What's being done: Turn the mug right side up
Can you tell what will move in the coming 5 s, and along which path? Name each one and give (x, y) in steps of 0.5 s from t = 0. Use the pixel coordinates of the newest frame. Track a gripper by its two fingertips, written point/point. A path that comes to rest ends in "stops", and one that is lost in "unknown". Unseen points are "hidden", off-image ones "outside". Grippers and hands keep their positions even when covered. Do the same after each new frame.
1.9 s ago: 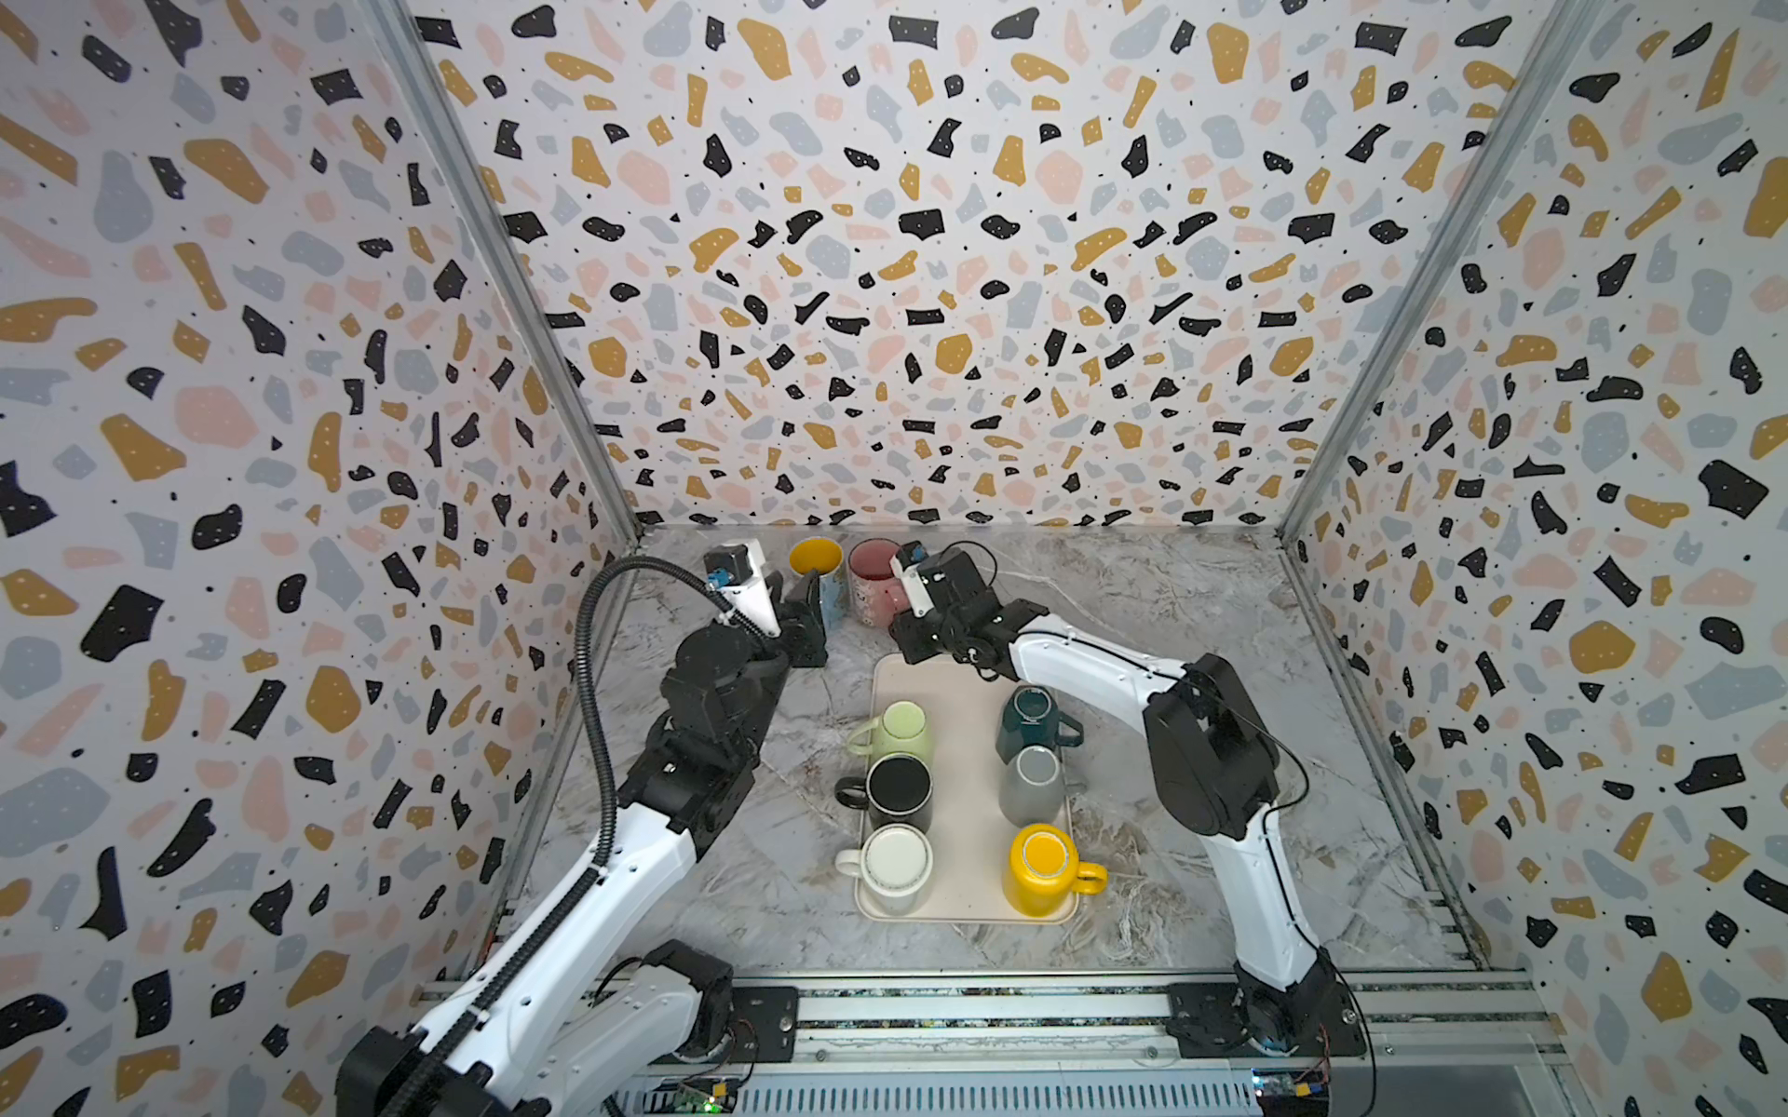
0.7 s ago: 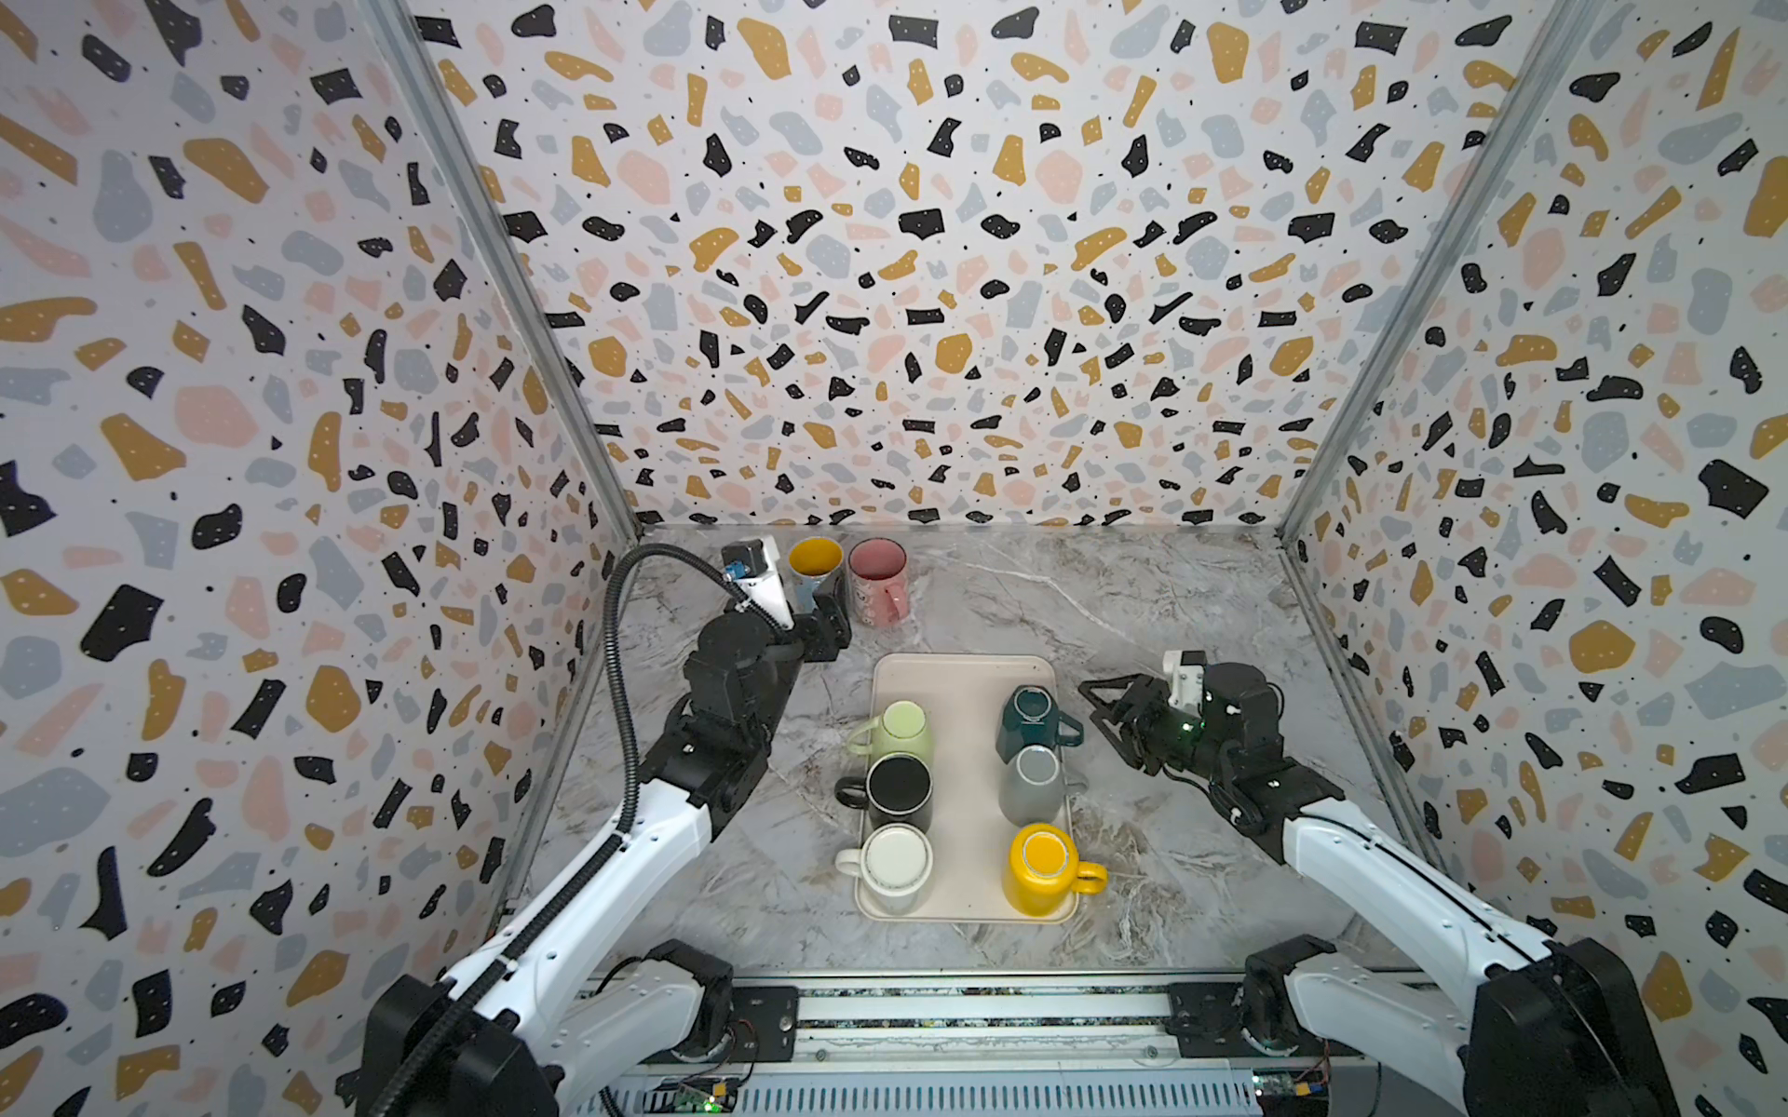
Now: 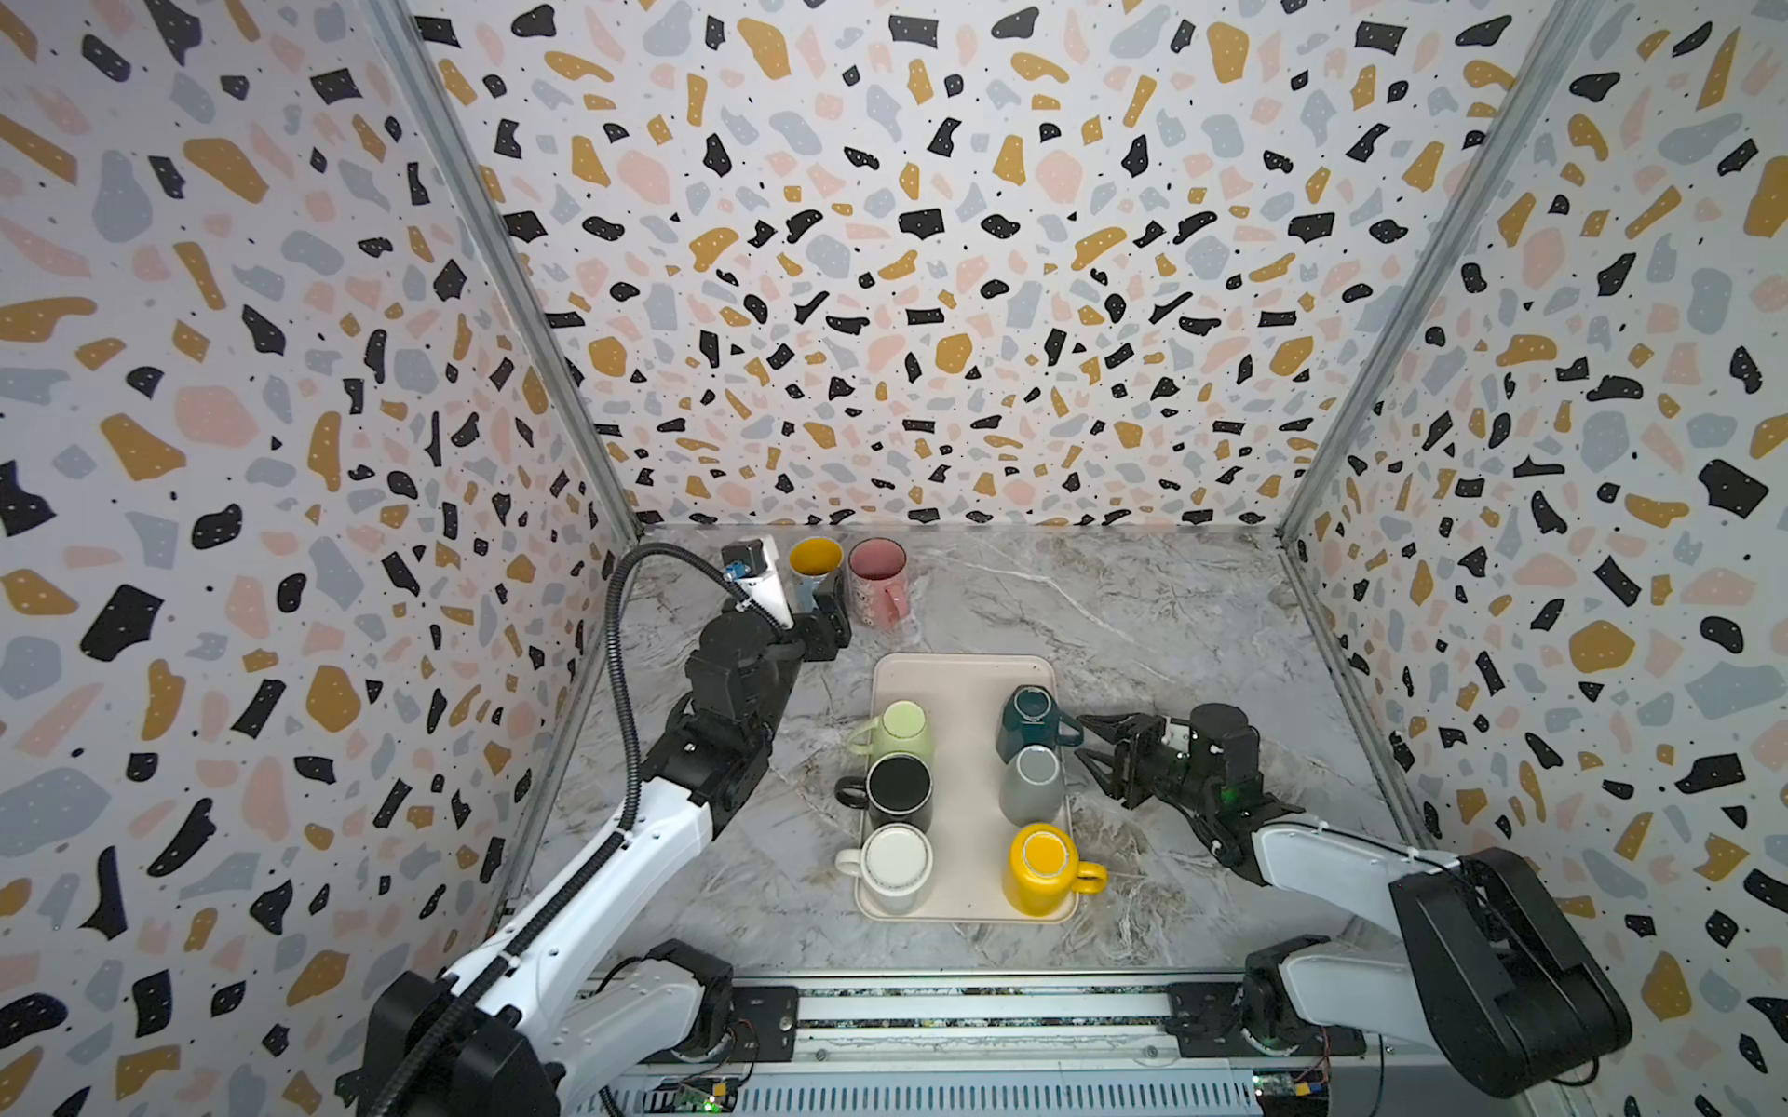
dark teal mug: (1031, 723) (1028, 722) (1025, 721) (1023, 720) (1025, 707) (1025, 685) (1005, 650) (1012, 634) stops
robot's left gripper: (780, 578)/(837, 574) (781, 581)/(839, 577) (782, 584)/(841, 580) (781, 584)/(840, 580) (777, 583)/(837, 579) (774, 582)/(835, 578) (787, 559)/(848, 559) (854, 524)/(908, 545) (900, 560)/(942, 594) (928, 594)/(963, 636) (933, 608)/(965, 651)
robot's right gripper: (1081, 719)/(1078, 750) (1074, 720)/(1070, 748) (1060, 697)/(1056, 720) (1052, 691)/(1049, 706) (1039, 667)/(1038, 670) (1031, 645)/(1031, 648) (998, 589)/(1000, 591) (969, 660)/(972, 657) stops

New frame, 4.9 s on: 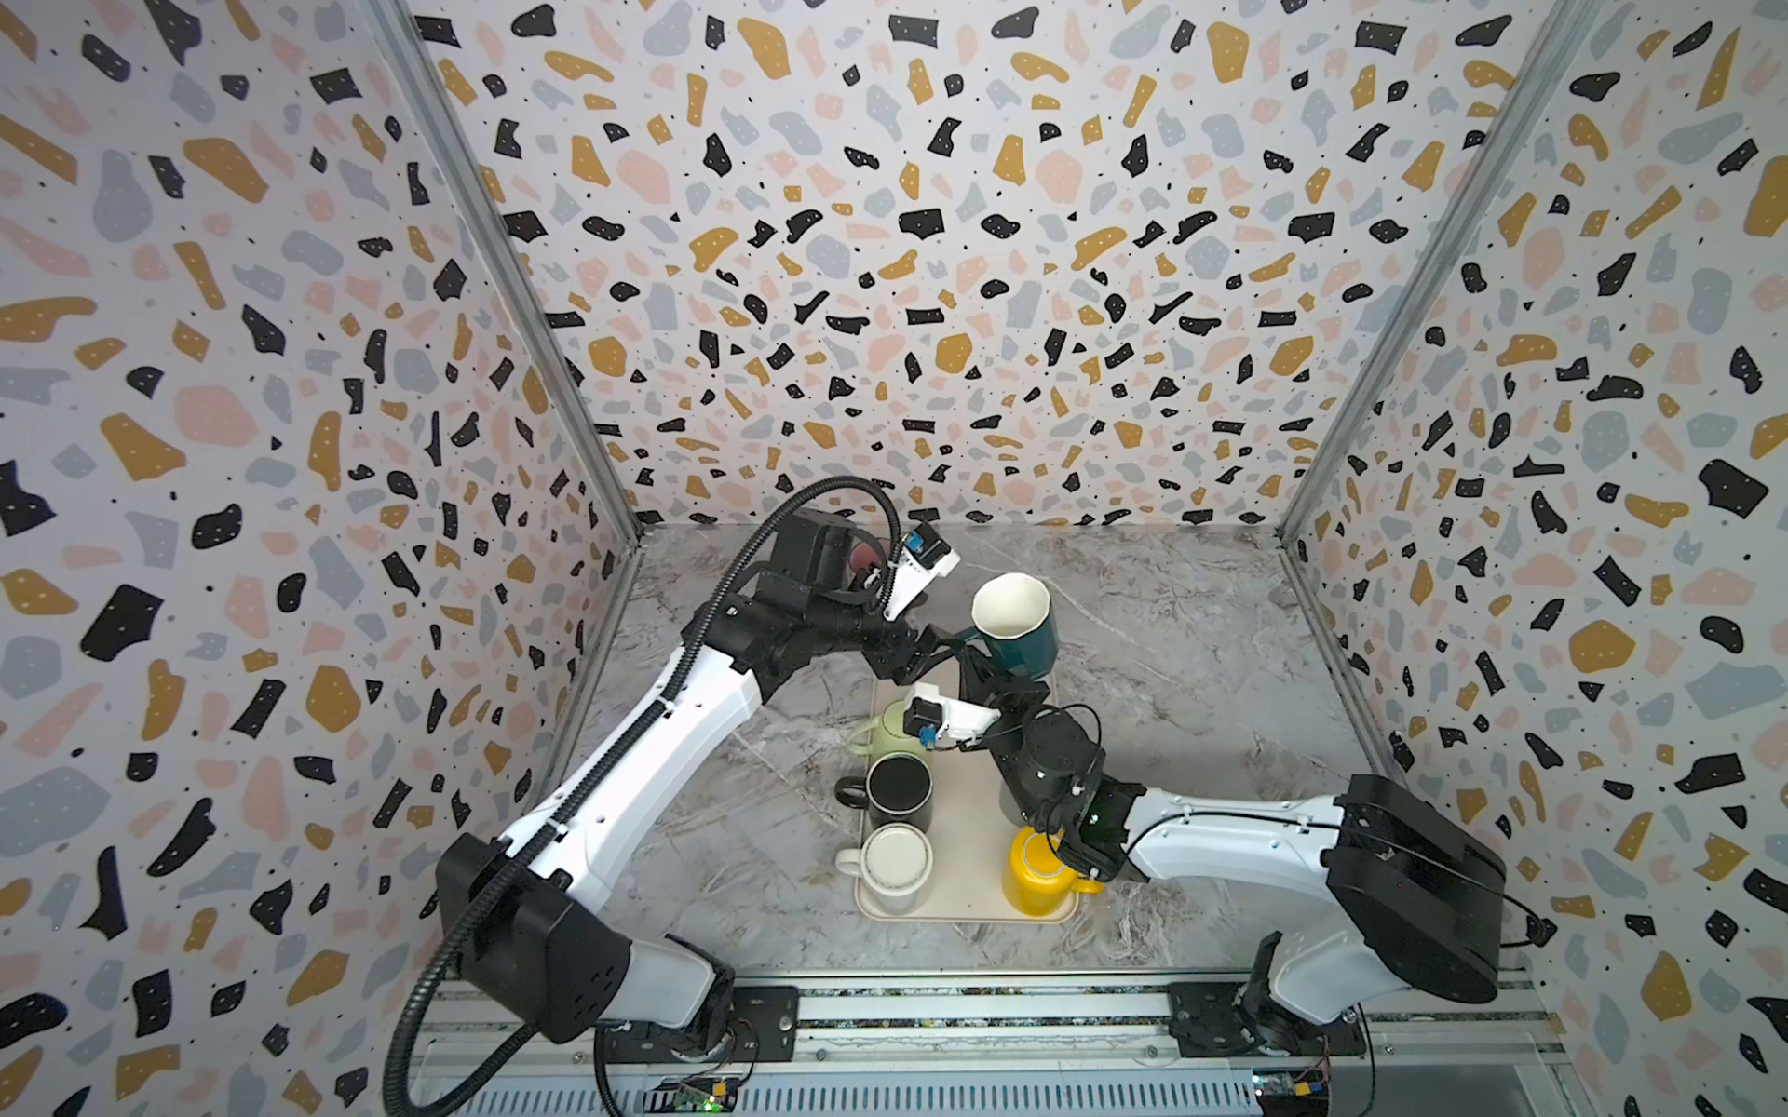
dark teal mug: (1014, 626) (1008, 627) (1001, 628) (997, 627) (997, 609) (981, 587) (959, 583) (944, 586) stops
robot's left gripper: (932, 607)/(964, 650) (957, 639)/(981, 679) (963, 651)/(975, 672) (963, 652)/(967, 658) (972, 630)/(976, 635) (951, 626)/(957, 630) (946, 594)/(953, 596) (940, 592)/(947, 593) stops
robot's right gripper: (965, 651)/(967, 648) (954, 658)/(956, 655) (953, 654)/(955, 651) (953, 652)/(955, 649) (959, 663)/(979, 635) (1017, 632)/(1066, 604) (1080, 619)/(1148, 599) (1075, 633)/(1142, 612) stops

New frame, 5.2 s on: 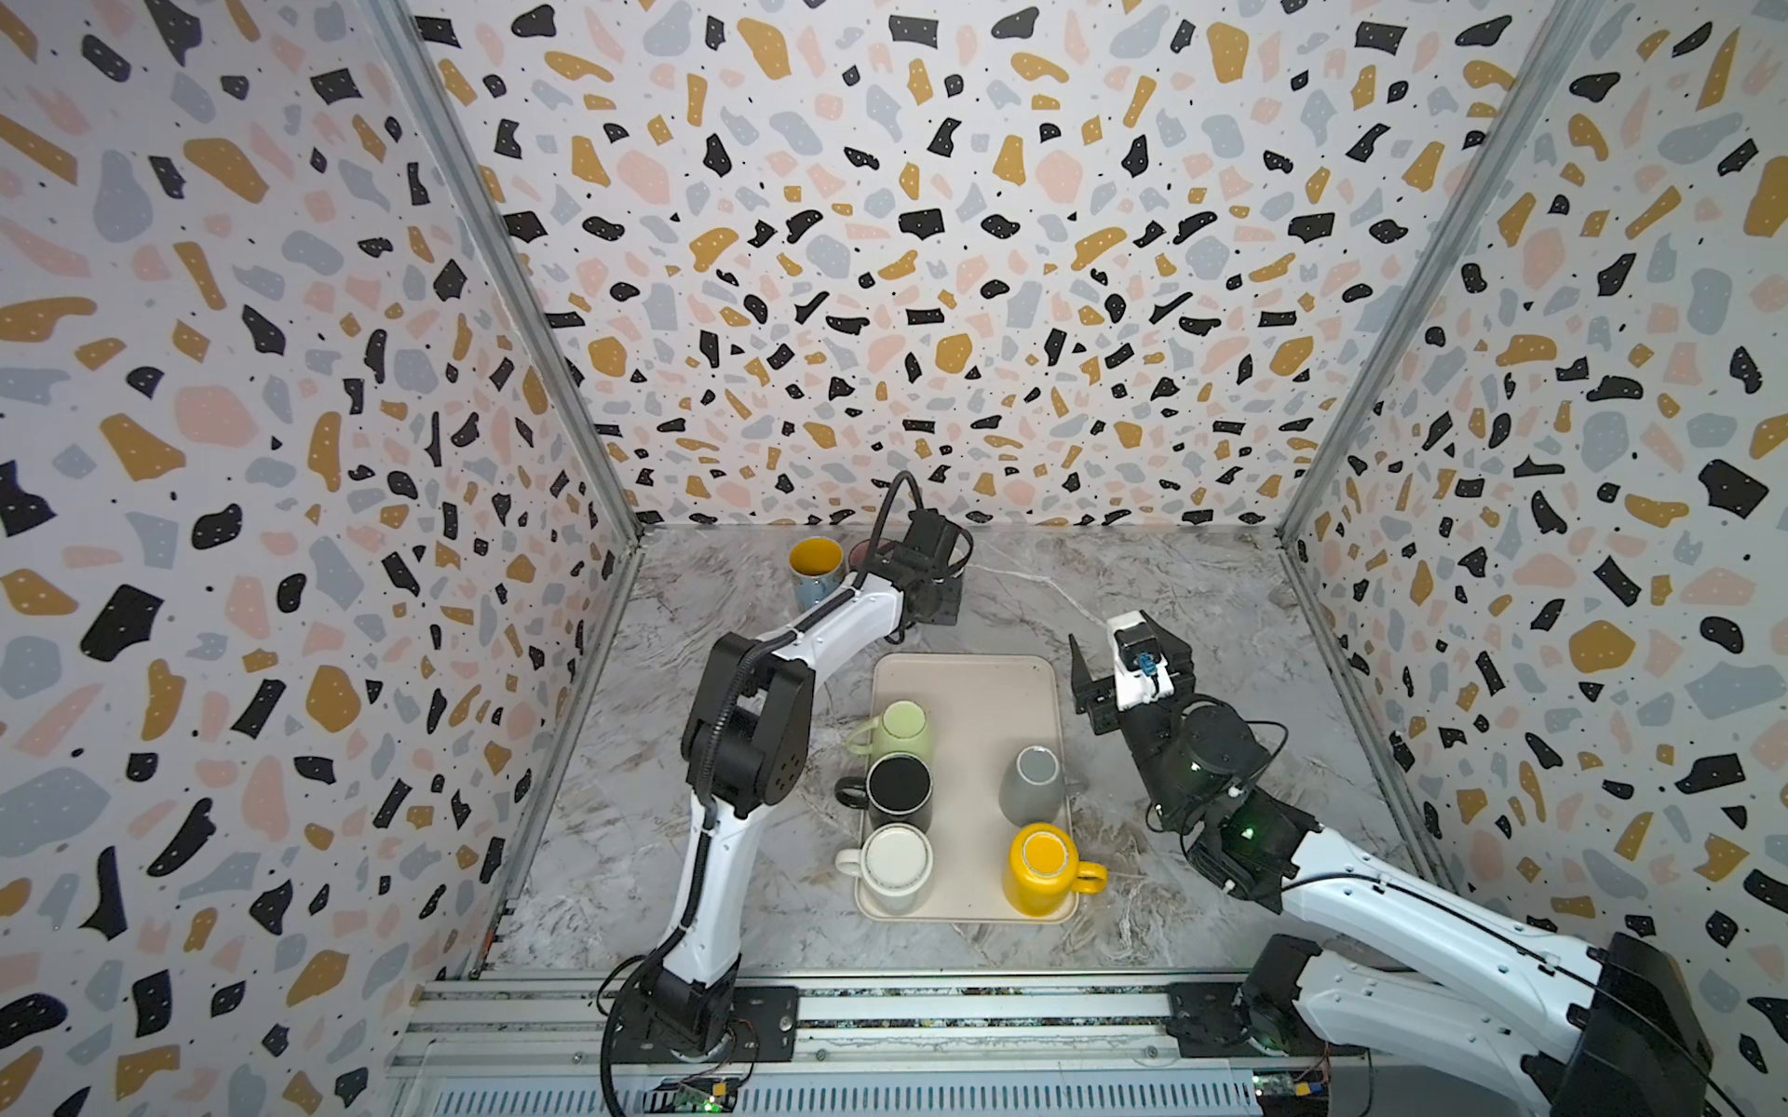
robot's left gripper: (932, 600)/(938, 601) (930, 601)/(940, 602) (925, 603)/(947, 606) (914, 609)/(942, 612) (924, 648)/(955, 655) (857, 663)/(893, 657) (850, 679)/(865, 649) (849, 708)/(855, 673) (844, 730)/(848, 694) (850, 747)/(852, 711) (858, 740)/(858, 706)
robot's right gripper: (1073, 636)/(1138, 615) (1069, 638)/(1135, 616) (1067, 638)/(1132, 616) (1064, 642)/(1128, 619) (1051, 650)/(1113, 626) (1030, 654)/(1089, 628) (1020, 654)/(1078, 628) stops

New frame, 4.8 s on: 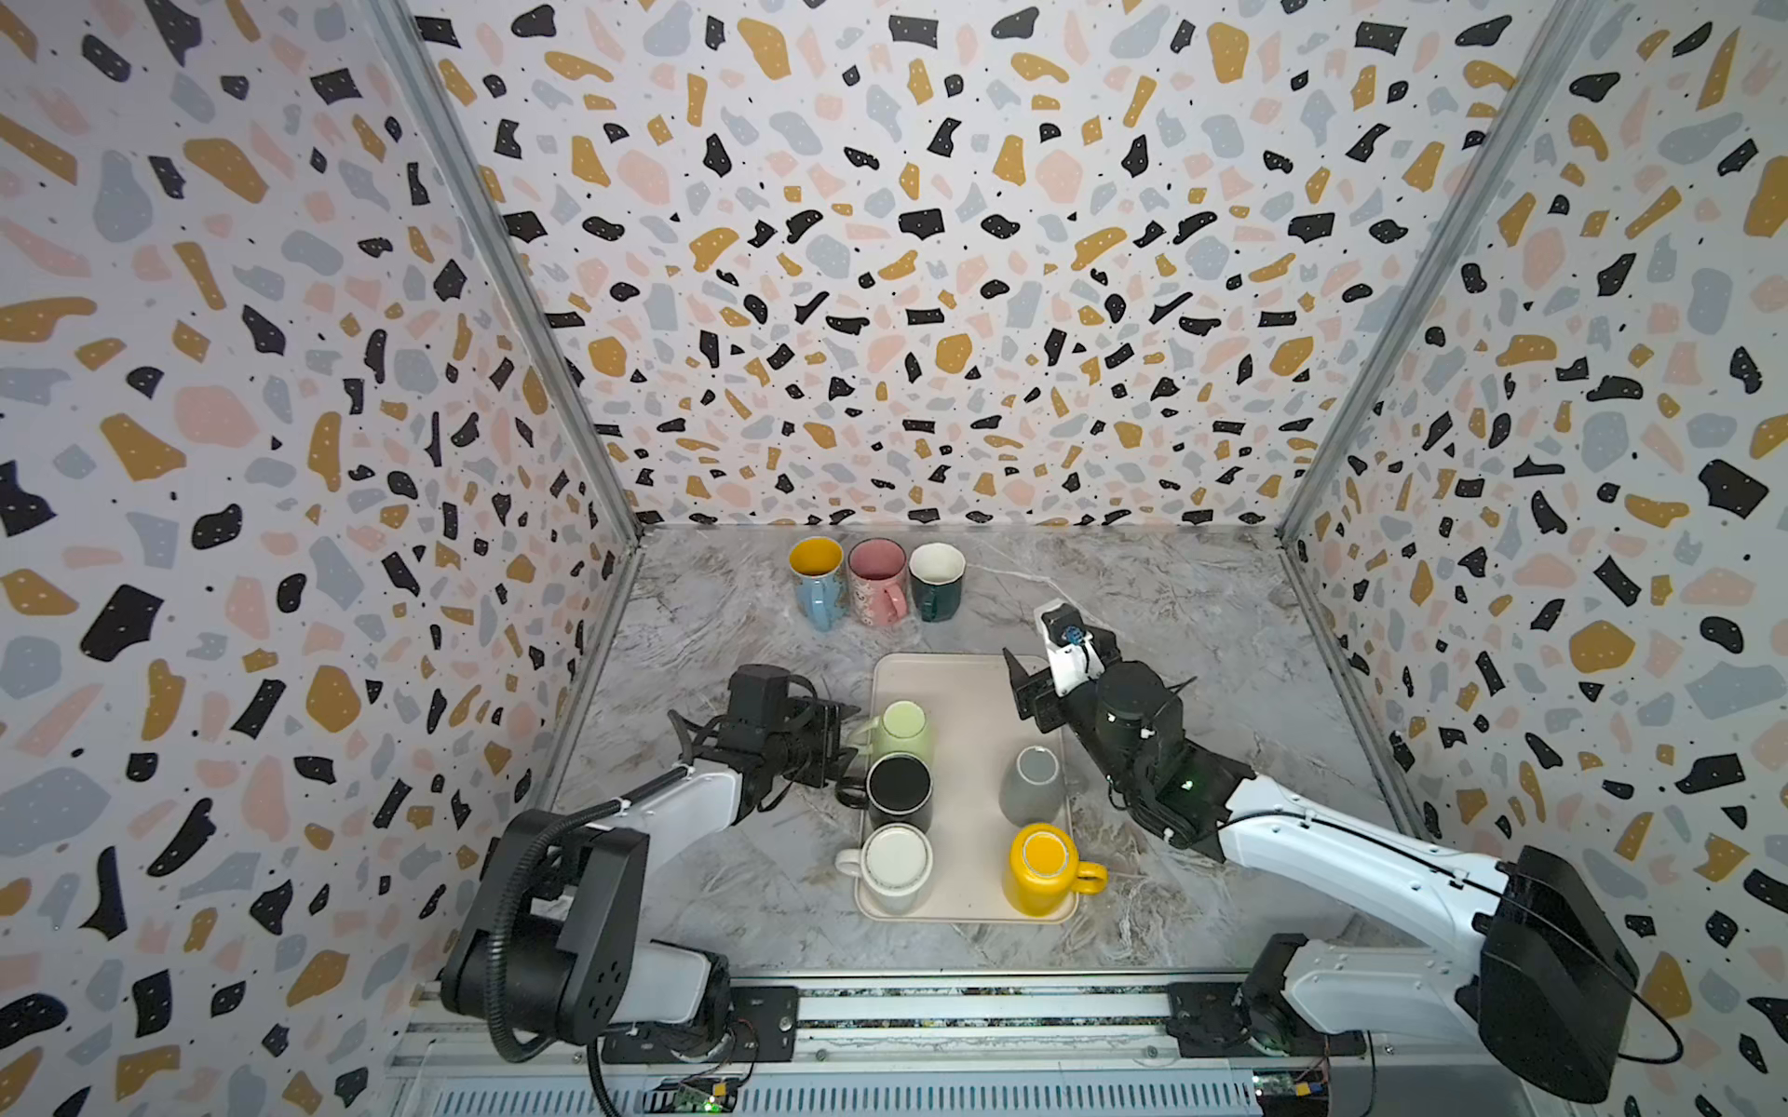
light green mug: (900, 734) (900, 732) (899, 731) (896, 730) (893, 726) (880, 701) (851, 657) (838, 618) (853, 629) (877, 657) (875, 665)
robot's left gripper: (854, 744)/(855, 708) (863, 733)/(863, 704) (868, 723)/(868, 704) (873, 707)/(873, 695) (888, 684)/(887, 681) (881, 660)/(882, 658) (848, 599)/(849, 598) (854, 586)/(855, 586) (899, 626)/(901, 627) (929, 676)/(930, 677) (930, 676)/(932, 678)
robot's right gripper: (1008, 649)/(1067, 622) (1008, 650)/(1066, 623) (1007, 650)/(1065, 623) (1006, 653)/(1064, 625) (1007, 654)/(1064, 626) (1005, 656)/(1062, 630) (989, 613)/(1049, 585) (948, 630)/(1000, 596) (961, 627)/(1012, 598) (960, 634)/(1005, 604) (939, 662)/(971, 629)

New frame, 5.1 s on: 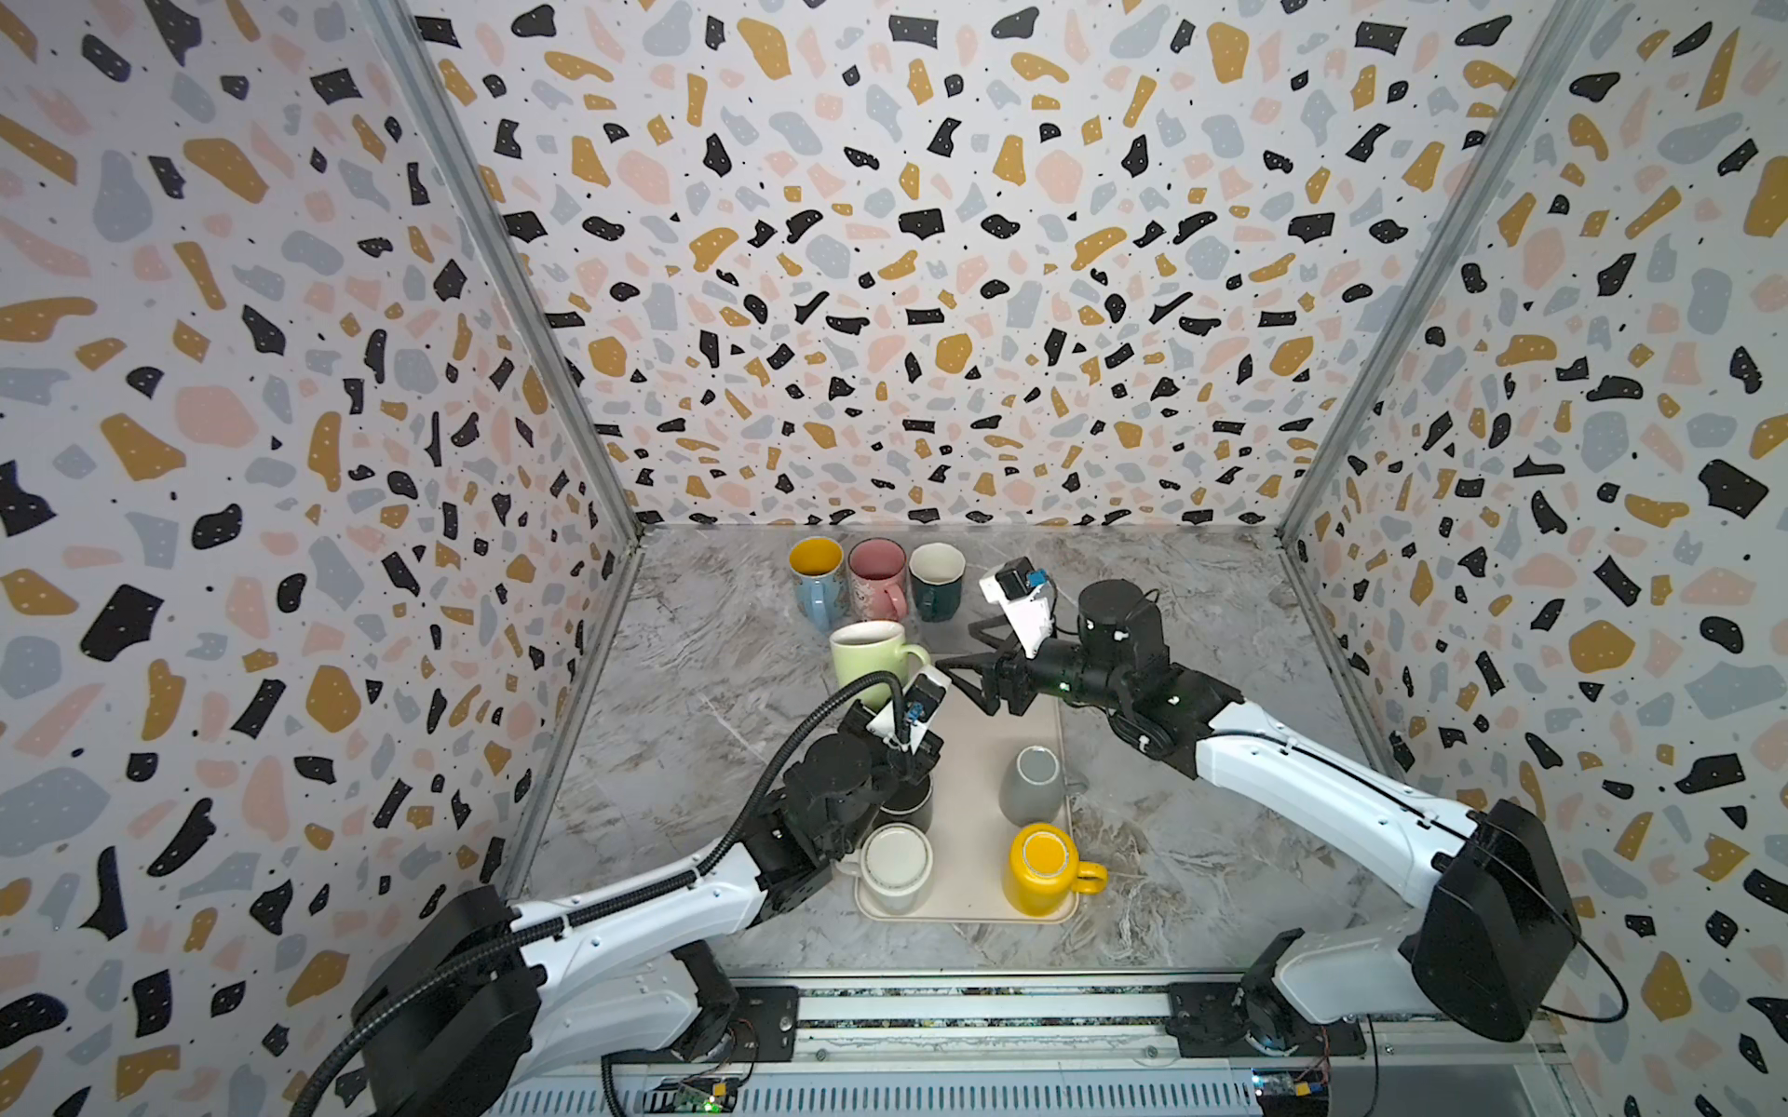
light green mug: (872, 665) (881, 670) (880, 677) (885, 684) (896, 687) (895, 688) (906, 684) (928, 669) (955, 647) (997, 598) (1010, 587)
robot's left gripper: (929, 677)/(931, 678) (942, 688)/(944, 690) (936, 685)/(938, 686) (931, 687)/(932, 688) (952, 703)/(953, 704) (949, 705)/(950, 706) (947, 705)/(948, 707) (937, 695)/(953, 709) (903, 664)/(952, 685) (791, 598)/(863, 592) (774, 603)/(828, 583)
robot's right gripper: (937, 665)/(968, 632) (931, 679)/(954, 641) (934, 685)/(954, 648) (934, 692)/(951, 657) (935, 700)/(945, 666) (935, 700)/(943, 673) (932, 696)/(932, 691) (932, 686)/(934, 680) (981, 662)/(985, 659) (1016, 610)/(1023, 608) (1016, 604)/(1024, 603)

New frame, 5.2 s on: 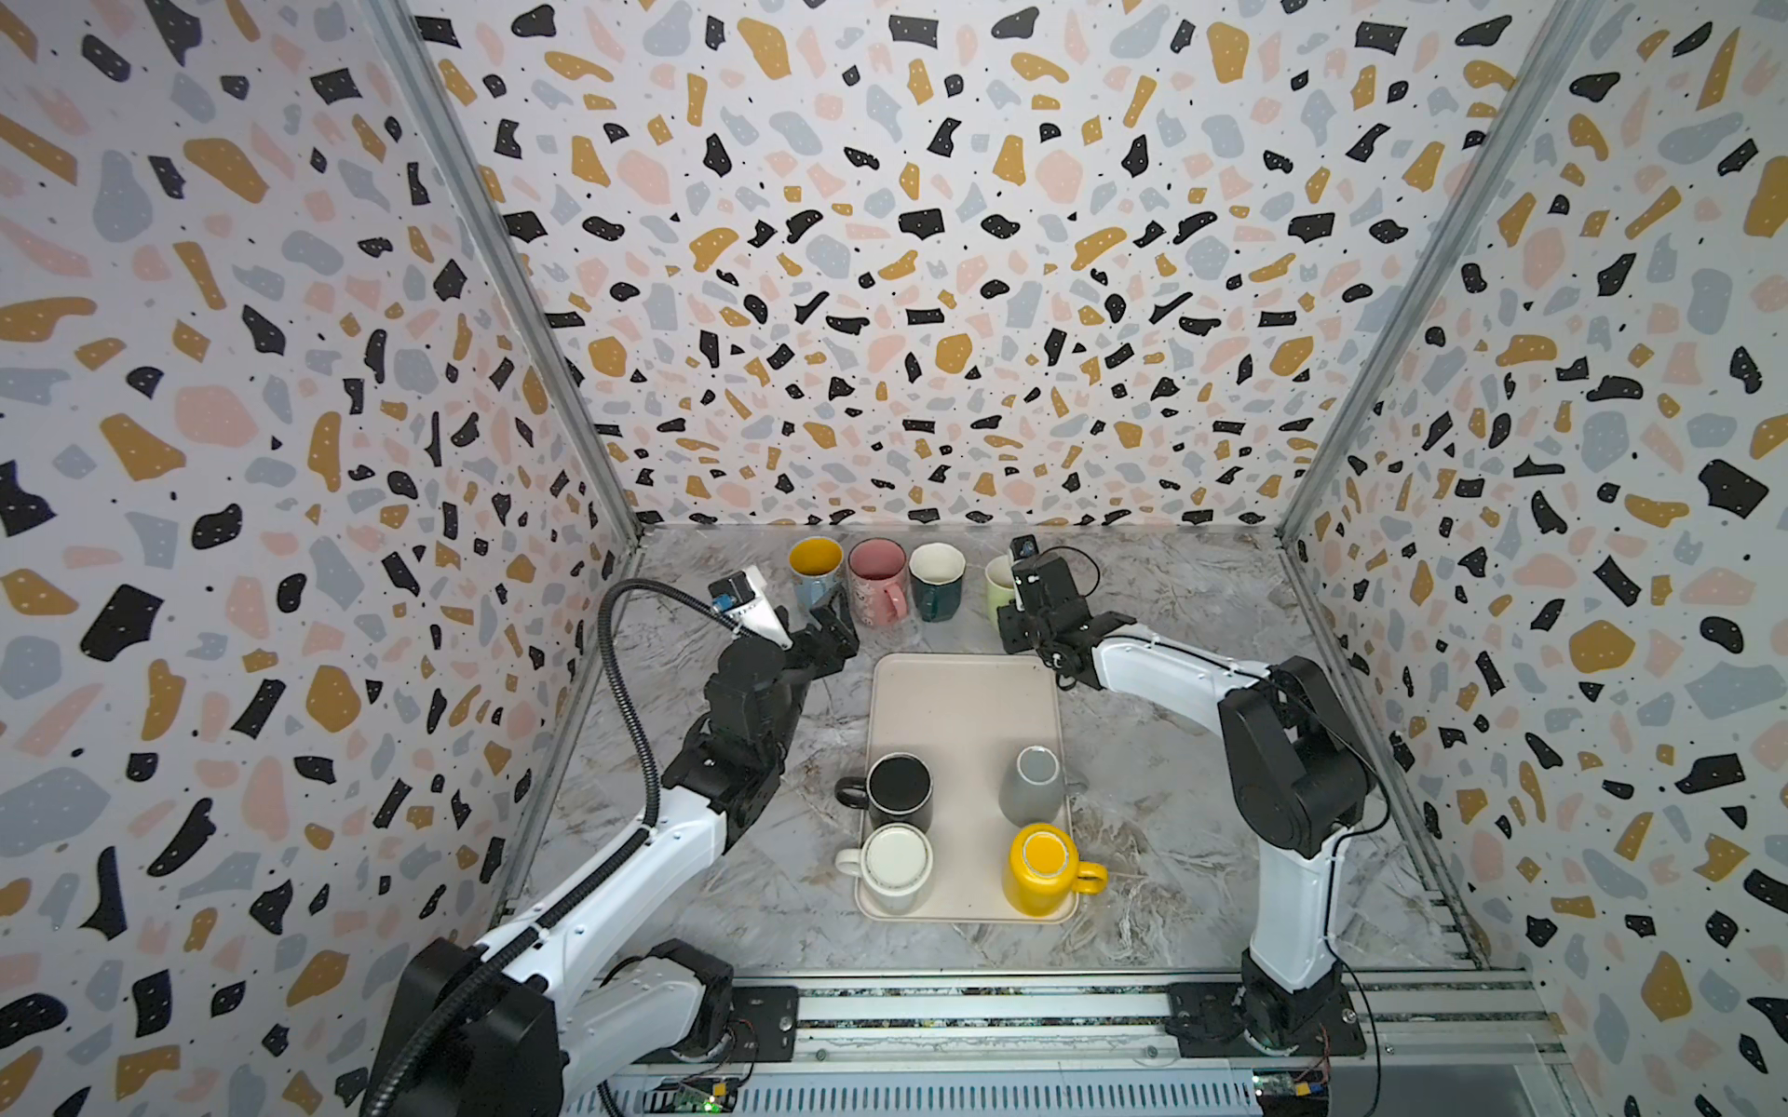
robot's right gripper: (1016, 608)/(1024, 606) (1011, 597)/(1018, 595) (997, 602)/(1005, 601) (996, 602)/(1005, 601) (986, 610)/(1007, 607) (1010, 582)/(1058, 578) (1067, 667)/(1093, 679) (1068, 738)/(1079, 770) (1077, 735)/(1085, 771) (1076, 751)/(1085, 794) (1072, 751)/(1079, 792)

